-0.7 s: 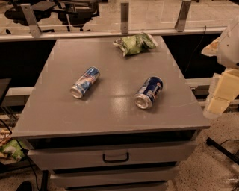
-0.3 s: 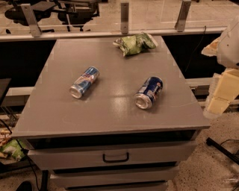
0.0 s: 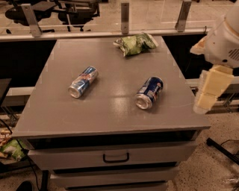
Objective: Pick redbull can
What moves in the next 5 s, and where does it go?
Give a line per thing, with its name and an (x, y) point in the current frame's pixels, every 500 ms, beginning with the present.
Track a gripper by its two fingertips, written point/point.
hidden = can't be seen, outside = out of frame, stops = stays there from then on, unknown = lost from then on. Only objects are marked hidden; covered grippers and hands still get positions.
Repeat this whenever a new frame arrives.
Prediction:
blue and silver Red Bull can: (83, 82) (84, 82) (84, 82) (85, 82) (85, 82) (85, 82) (85, 82) (85, 82) (84, 82) (83, 83) (80, 78)
robot gripper: (199, 112)/(191, 51) (173, 100)/(165, 47) (151, 91)/(141, 43) (133, 86)/(118, 43) (120, 86)/(102, 47) (111, 87)/(90, 51) (107, 88)/(83, 56) (102, 89)/(78, 62) (97, 89)/(80, 71) (93, 88)/(81, 76) (89, 82)/(79, 72)

